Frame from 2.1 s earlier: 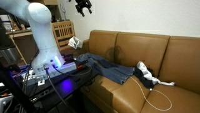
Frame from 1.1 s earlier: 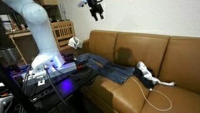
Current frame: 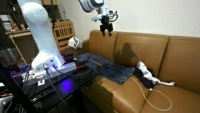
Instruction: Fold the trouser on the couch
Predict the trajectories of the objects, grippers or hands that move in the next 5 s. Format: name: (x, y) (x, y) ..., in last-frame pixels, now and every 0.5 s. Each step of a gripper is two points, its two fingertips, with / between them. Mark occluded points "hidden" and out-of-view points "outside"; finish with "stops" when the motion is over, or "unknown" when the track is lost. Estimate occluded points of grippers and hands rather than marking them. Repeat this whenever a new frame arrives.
gripper: (111, 36)/(105, 36) (117, 48)/(113, 48) (118, 50)/(113, 49) (122, 55)/(115, 54) (122, 58)/(116, 55) (125, 58)/(119, 56) (131, 62)/(125, 59) (135, 65)/(129, 62) (134, 69)/(127, 66) (134, 70)/(127, 68) (134, 71)/(128, 67)

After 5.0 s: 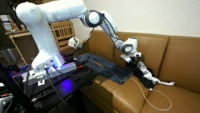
gripper: (134, 71)/(128, 67) (132, 71)/(127, 68) (131, 72)/(128, 69) (132, 74)/(130, 70) (129, 74)/(130, 70) (130, 73)/(132, 69) (129, 74)/(132, 69) (128, 73)/(130, 71) (129, 73)/(129, 72) (130, 67)/(130, 67) (130, 63)/(130, 62)

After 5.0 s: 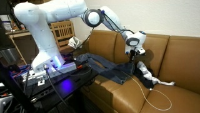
blue denim trousers: (106, 67) (106, 67) (105, 67) (104, 66) (102, 66) (101, 65) (100, 66) stops
gripper: (130, 63)/(130, 62) (126, 60)/(126, 60) (125, 59)/(125, 59) (114, 53)/(114, 53) (110, 52)/(110, 51) (103, 52)/(103, 52) (97, 53)/(97, 53) (96, 54)/(96, 54) (92, 54)/(92, 54) (93, 54)/(93, 54) (91, 51)/(91, 51)

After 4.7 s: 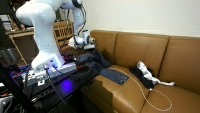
gripper: (92, 53)/(92, 53) (91, 47)/(91, 47) (89, 43)/(89, 43) (89, 43)/(88, 43) (85, 47)/(85, 47) (90, 40)/(90, 40) (89, 41)/(89, 41) (85, 46)/(85, 46) (86, 45)/(86, 45) (89, 42)/(88, 42) (94, 35)/(94, 35)

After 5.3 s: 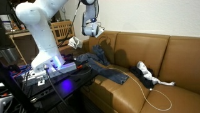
gripper: (95, 36)/(94, 36) (95, 41)/(91, 43) (109, 40)/(104, 43) (125, 45)/(118, 49) (126, 56)/(118, 59) (127, 72)/(118, 72) (127, 90)/(118, 87) (129, 89)/(120, 85) (129, 86)/(121, 83) (124, 86)/(116, 83) (124, 85)/(116, 82)

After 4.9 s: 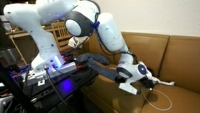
gripper: (124, 86)/(116, 82) (123, 84)/(115, 81) (123, 83)/(117, 81) (120, 82)/(119, 82) (122, 82)/(122, 82) (125, 83)/(125, 83) (126, 82)/(126, 82) (129, 81)/(129, 81) (131, 79)/(131, 79) (132, 78)/(132, 78) (132, 77)/(132, 78)

